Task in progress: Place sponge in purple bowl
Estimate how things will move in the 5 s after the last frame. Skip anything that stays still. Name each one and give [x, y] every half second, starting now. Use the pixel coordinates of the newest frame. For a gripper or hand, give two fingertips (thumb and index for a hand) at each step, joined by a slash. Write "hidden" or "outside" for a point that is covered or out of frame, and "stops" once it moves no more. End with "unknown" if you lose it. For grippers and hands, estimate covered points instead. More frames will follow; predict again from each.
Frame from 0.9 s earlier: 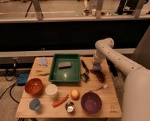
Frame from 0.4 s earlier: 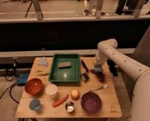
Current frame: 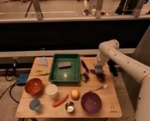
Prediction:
blue sponge: [99, 70] [100, 72] [101, 75] [102, 77] [102, 80] [102, 82] [102, 85] [101, 88] [100, 92] [98, 94] [97, 96]
human hand: outside [117, 14]/[114, 14] [117, 14]/[117, 15] [118, 15]/[120, 17] [112, 9]/[113, 11] [107, 9]/[108, 11] [105, 13]/[107, 16] [104, 16]/[106, 19] [102, 16]/[104, 19] outside outside
robot's right gripper: [99, 67]/[96, 67] [99, 69]/[98, 69] [100, 72]/[98, 72] [101, 74]/[99, 74] [102, 77]/[100, 77] [101, 78]/[99, 78] [101, 82]/[99, 82] [100, 85]/[98, 85] [99, 88]/[96, 88] [97, 90]/[95, 91] [95, 91]/[93, 92]

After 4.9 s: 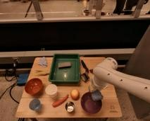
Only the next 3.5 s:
blue sponge: [97, 96] [95, 97] [95, 98] [94, 99] [94, 100] [94, 101] [93, 102] [92, 102]
robot's right gripper: [95, 91]/[93, 92] [94, 93]/[92, 93] [93, 94]/[91, 94] [93, 95]/[91, 95] [93, 95]/[89, 97] [94, 95]/[87, 98] [95, 95]/[85, 99] [95, 96]/[84, 100]

